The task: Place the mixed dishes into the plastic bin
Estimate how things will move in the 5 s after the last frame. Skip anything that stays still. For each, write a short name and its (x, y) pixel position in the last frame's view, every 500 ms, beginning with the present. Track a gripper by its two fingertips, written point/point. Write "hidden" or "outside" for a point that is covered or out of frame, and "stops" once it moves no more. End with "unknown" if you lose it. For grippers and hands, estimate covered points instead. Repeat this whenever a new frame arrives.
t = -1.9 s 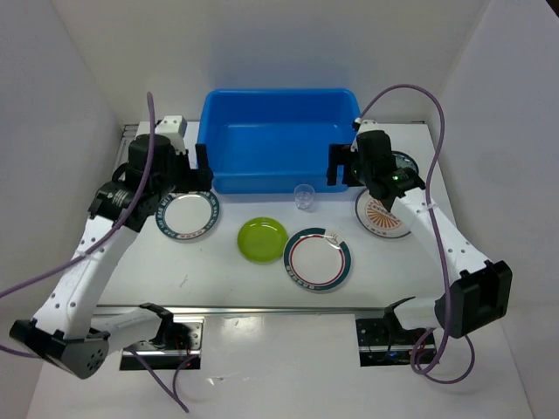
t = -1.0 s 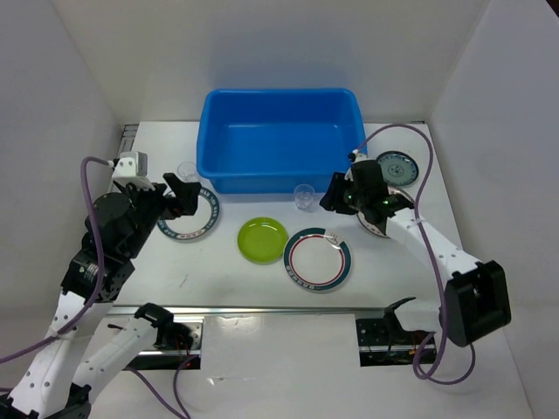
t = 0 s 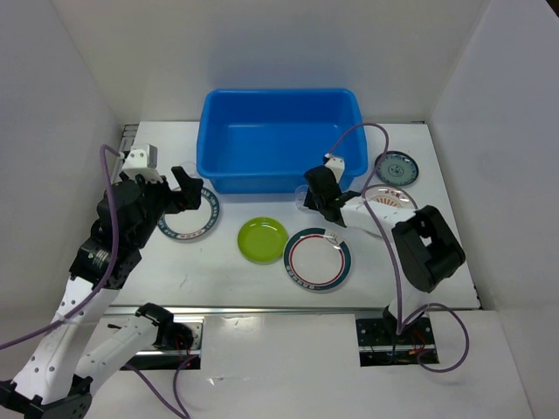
clear plastic cup: (304, 197) (305, 191) (298, 131) (317, 132) (324, 140) stops
robot's left gripper: (169, 181)/(201, 180) (167, 183)/(199, 181) (169, 180)/(201, 179) (163, 180)/(196, 178) (162, 179)/(195, 177) (161, 175)/(195, 173) (168, 176)/(200, 171) (157, 162)/(185, 155) (151, 150)/(182, 143) (145, 181)/(166, 169) (159, 175)/(175, 164)
robot's right gripper: (309, 198)/(316, 200) (311, 199)/(311, 199) (315, 110)/(315, 110) (324, 144)/(324, 144) (331, 133)/(331, 133) (325, 139)/(334, 142) (327, 117)/(338, 119) (304, 163)/(309, 163) (320, 160)/(323, 159) (337, 178)/(339, 178) (337, 197)/(339, 197)

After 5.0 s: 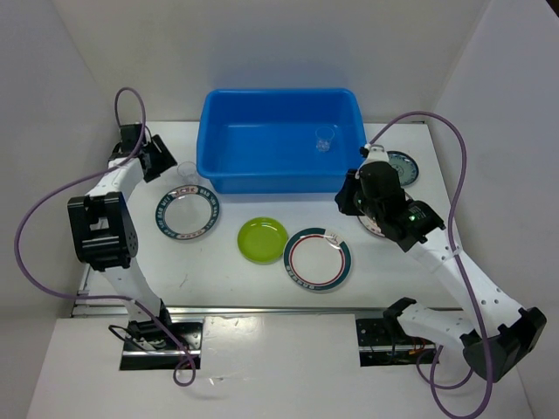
clear plastic cup: (189, 174) (189, 174) (183, 169) (181, 166) (182, 123) (245, 103) (241, 132) (231, 141) (225, 141) stops
robot's left gripper: (159, 174)/(175, 163) (169, 169)/(182, 161) (168, 172)/(173, 170) (170, 168)/(170, 168) (173, 120)/(173, 120) (237, 102)/(237, 102) (232, 132)/(232, 132) (219, 139)/(225, 140) (211, 133)/(231, 132) (215, 88)/(237, 85) (210, 151)/(231, 148)
robot's right gripper: (337, 197)/(339, 197) (336, 198)/(338, 198) (337, 198)/(339, 198) (338, 197)/(340, 198) (338, 198)/(340, 198) (336, 199)/(338, 199) (335, 199)/(337, 200) (336, 200)/(338, 200) (332, 209)/(336, 210) (325, 224)/(331, 224) (324, 262)/(334, 267)

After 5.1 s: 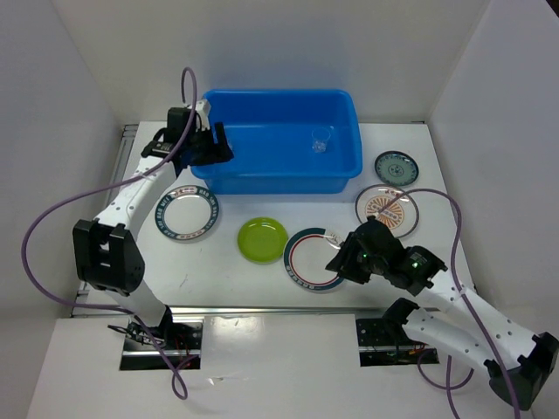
white plate with green and red rim: (317, 259) (317, 259) (316, 259) (313, 256) (308, 251) (301, 248) (297, 245) (294, 223) (288, 179) (293, 147) (281, 140)
lime green plate: (262, 239) (262, 239) (262, 239) (259, 238) (254, 235) (249, 234) (234, 232) stops
robot's left gripper: (211, 158)/(232, 155) (216, 154)/(237, 152) (225, 159)/(246, 158) (226, 160)/(246, 158) (226, 160)/(247, 159) (226, 160)/(247, 159) (226, 161)/(247, 160) (227, 162)/(246, 160) (212, 162)/(235, 160) (204, 157)/(227, 155) (203, 158)/(226, 156)
robot's right gripper: (327, 267)/(337, 273) (331, 284)/(341, 291) (330, 283)/(340, 290) (330, 274)/(336, 279) (327, 269)/(333, 274) (321, 265)/(323, 267) (326, 259)/(327, 260) (326, 239)/(326, 239) (314, 176)/(314, 176) (323, 139)/(323, 139) (302, 131)/(302, 131)

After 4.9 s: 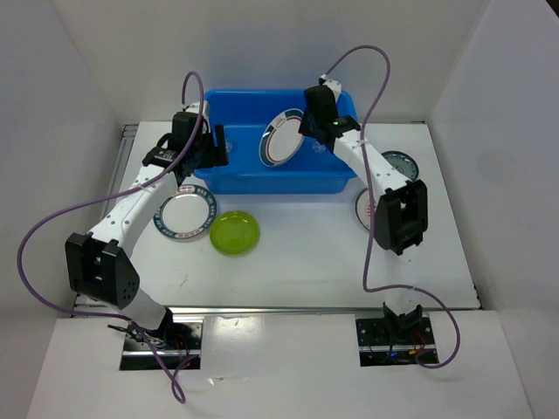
white plate with green and red rim: (283, 138) (273, 147) (266, 154) (266, 155) (266, 155) (266, 155) (267, 154) (269, 154) stops
white plate with lettered green rim: (184, 211) (184, 211) (184, 211) (184, 211) (184, 211) (184, 211) (185, 211) (186, 208) (183, 200) (169, 166) (203, 102)
robot's left gripper: (203, 158)/(227, 156) (203, 158)/(227, 156) (202, 158)/(226, 156) (171, 156)/(197, 146) (139, 208)/(154, 190) (146, 228)/(157, 211) (160, 235)/(169, 220) (167, 229)/(168, 227) (163, 219)/(163, 218) (139, 170)/(139, 170) (179, 104)/(179, 104)
robot's right gripper: (306, 127)/(306, 127) (296, 139)/(296, 139) (293, 152)/(296, 153) (290, 139)/(302, 142) (305, 135)/(318, 137) (307, 141)/(321, 143) (312, 138)/(325, 140) (317, 135)/(331, 137) (319, 139)/(333, 141) stops

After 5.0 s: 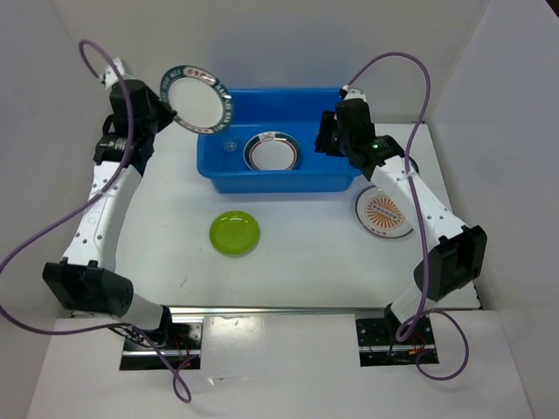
white plate with lettered green rim: (197, 100) (275, 134) (277, 135) (276, 137) (278, 141) stops
robot's left gripper: (167, 106)/(167, 106) (249, 128)/(249, 128) (252, 132)/(252, 132) (251, 135)/(251, 135) (253, 142)/(253, 142) (250, 147)/(257, 142) (250, 132)/(262, 123) (249, 110)/(262, 101) (250, 117)/(263, 109) (242, 116)/(255, 108) (243, 117)/(255, 108)
robot's right gripper: (317, 142)/(331, 144) (321, 142)/(335, 144) (330, 142)/(344, 144) (331, 143)/(345, 145) (332, 144)/(346, 146) (332, 146)/(346, 148) (341, 150)/(355, 153) (393, 175)/(409, 183) (421, 198)/(435, 208) (406, 227)/(415, 235) (405, 229)/(406, 231)

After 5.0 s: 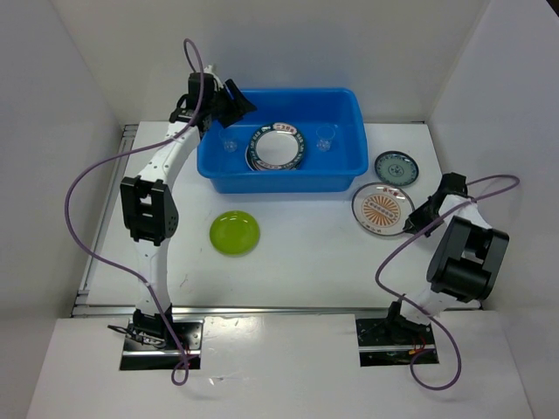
plate with orange sunburst pattern: (383, 209) (383, 209) (383, 209) (382, 208) (381, 207) (381, 206) (379, 204) (378, 203) (383, 203) (393, 179) (404, 134)
robot's left gripper: (242, 117)/(255, 108) (241, 119)/(254, 111) (242, 122)/(254, 113) (242, 122)/(254, 113) (241, 125)/(253, 116) (236, 125)/(248, 116) (231, 124)/(242, 115) (226, 123)/(237, 114) (226, 122)/(238, 113) (227, 126)/(238, 116) (223, 122)/(236, 112)
robot's right gripper: (405, 229)/(406, 230) (407, 218)/(414, 228) (399, 224)/(405, 234) (390, 224)/(396, 234) (381, 227)/(387, 237) (384, 225)/(389, 236) (381, 226)/(383, 232) (388, 223)/(388, 223) (397, 221)/(397, 221) (417, 195)/(417, 195) (403, 133)/(403, 133)

